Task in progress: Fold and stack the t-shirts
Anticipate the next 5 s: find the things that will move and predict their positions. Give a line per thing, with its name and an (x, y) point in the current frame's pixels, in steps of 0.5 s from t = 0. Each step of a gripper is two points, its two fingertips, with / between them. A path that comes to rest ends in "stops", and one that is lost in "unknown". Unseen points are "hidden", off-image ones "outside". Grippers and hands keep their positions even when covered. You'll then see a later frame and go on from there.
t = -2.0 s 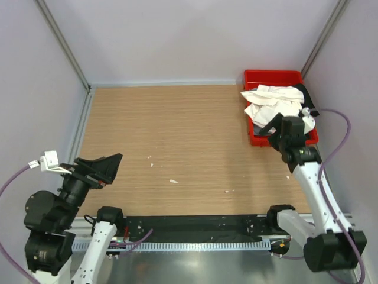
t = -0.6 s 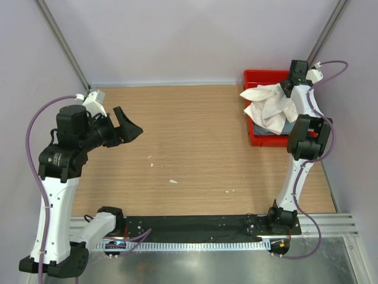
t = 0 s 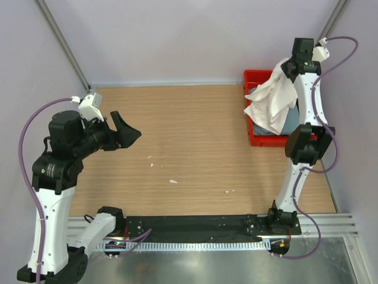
white Coca-Cola t-shirt: (273, 99) (202, 117) (178, 157) (172, 172) (172, 171) (175, 163) (219, 144) (209, 151) (186, 148) (184, 141) (183, 140)
robot's left gripper: (123, 133)/(140, 131) (112, 132)/(134, 130) (150, 159)/(168, 156) (149, 186)/(169, 185) (151, 184)/(165, 181) (159, 162)/(160, 162) (161, 131)/(161, 131) (159, 115)/(159, 115) (114, 151)/(132, 142) (141, 153)/(153, 147) (148, 153)/(162, 148)
robot's right gripper: (285, 70)/(285, 70) (229, 62)/(241, 73) (203, 145)/(219, 148) (200, 155)/(212, 157) (199, 155)/(207, 156) (205, 146)/(205, 146) (266, 107)/(266, 107) (227, 58)/(227, 58) (193, 106)/(205, 111) (216, 148)/(222, 148) (220, 149)/(225, 150)

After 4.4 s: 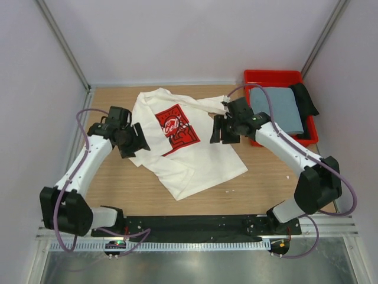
white Coca-Cola t-shirt: (184, 141) (183, 140) (182, 139) (180, 137) (180, 137) (180, 137) (180, 137) (175, 132) (170, 128) stops
robot's left gripper: (137, 155)/(149, 148) (148, 151)/(162, 146) (152, 159)/(163, 149) (162, 160)/(173, 149) (152, 136)/(162, 131) (182, 143)/(191, 141) (167, 136)/(176, 133) (148, 119)/(154, 114) (132, 117)/(137, 110) (161, 109)/(171, 105) (179, 134)/(186, 135)
robot's right gripper: (211, 141)/(222, 142) (220, 149)/(225, 150) (215, 133)/(221, 134) (203, 114)/(212, 114) (208, 130)/(225, 130) (220, 148)/(228, 150) (222, 131)/(231, 133) (225, 121)/(231, 122) (219, 104)/(226, 105) (219, 102)/(232, 105) (214, 128)/(223, 132)

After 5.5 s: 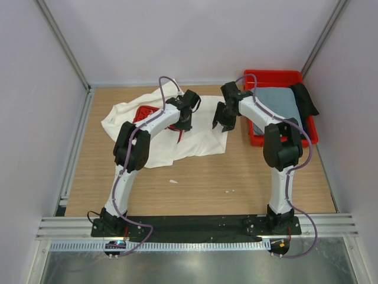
white Coca-Cola t-shirt: (169, 127) (169, 127) (169, 127) (169, 127) (169, 127) (174, 133) (184, 144) (183, 145) (178, 161) (176, 167) (176, 167)
robot's left gripper: (181, 130)/(185, 130) (178, 130)/(181, 130) (179, 131)/(180, 131) (175, 129)/(175, 129) (143, 129)/(143, 129) (135, 142)/(135, 142) (164, 150)/(172, 148) (147, 134)/(153, 131) (137, 174)/(144, 168) (152, 123)/(164, 122) (172, 117)/(183, 119)
robot's right gripper: (213, 128)/(222, 131) (213, 129)/(222, 132) (213, 130)/(221, 133) (209, 130)/(219, 132) (205, 129)/(214, 131) (209, 135)/(211, 135) (225, 165)/(228, 165) (213, 136)/(221, 136) (212, 138)/(221, 138) (217, 139)/(227, 140) (218, 132)/(230, 135)

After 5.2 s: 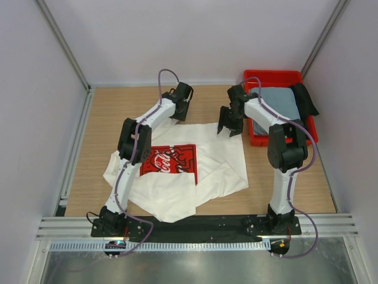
robot's left gripper: (174, 118)/(181, 120) (165, 110)/(165, 110) (90, 85)/(105, 87) (128, 124)/(138, 124) (127, 149)/(136, 144) (126, 158)/(134, 151) (115, 136)/(123, 129) (121, 140)/(129, 133) (126, 152)/(132, 145) (125, 152)/(131, 145) (117, 149)/(123, 142)
robot's right gripper: (218, 133)/(230, 136) (219, 134)/(230, 137) (219, 133)/(230, 136) (221, 131)/(232, 133) (230, 132)/(239, 134) (175, 99)/(186, 98) (159, 117)/(165, 117) (158, 118)/(159, 118) (156, 115)/(161, 115) (151, 118)/(151, 118) (151, 122)/(151, 122)

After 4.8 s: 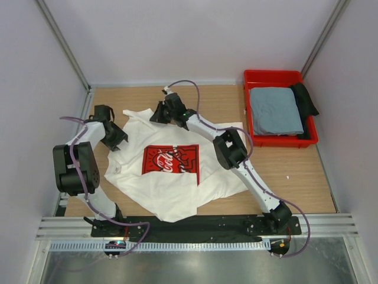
white Coca-Cola t-shirt: (175, 164) (175, 163) (172, 159) (170, 157) (169, 156) (168, 154) (167, 142) (168, 136) stops
robot's left gripper: (120, 148)/(126, 141) (114, 153)/(120, 146) (110, 148)/(116, 142) (103, 139)/(111, 131) (125, 138)/(134, 132) (129, 145)/(137, 140) (131, 127)/(139, 122) (127, 124)/(137, 118) (173, 147)/(182, 146) (179, 146)/(186, 146) (175, 149)/(180, 149)
robot's right gripper: (150, 121)/(150, 121) (156, 118)/(156, 118) (164, 111)/(164, 111) (171, 101)/(174, 102) (201, 96)/(213, 100) (216, 133)/(228, 133) (213, 111)/(224, 112) (219, 114)/(234, 116) (222, 145)/(236, 148) stops

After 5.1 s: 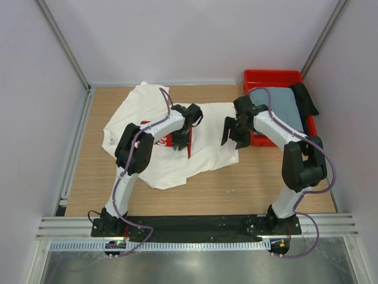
white Coca-Cola t-shirt: (168, 135) (168, 135) (168, 135) (168, 135) (168, 137) (168, 137) (168, 137) (168, 137) (168, 137) (168, 137) (175, 150)
robot's left gripper: (175, 149)/(179, 149) (175, 149)/(176, 149) (170, 145)/(170, 145) (119, 162)/(119, 162) (97, 167)/(102, 159) (134, 151)/(141, 147) (138, 150)/(144, 146) (135, 150)/(142, 146) (133, 149)/(139, 146) (130, 151)/(137, 147) (120, 160)/(130, 153)
robot's right gripper: (222, 145)/(235, 148) (221, 147)/(234, 150) (218, 143)/(230, 147) (214, 143)/(226, 148) (212, 144)/(224, 149) (212, 136)/(221, 140) (219, 139)/(224, 142) (214, 139)/(219, 143) (217, 142)/(217, 142) (223, 159)/(223, 159) (236, 209)/(237, 210)

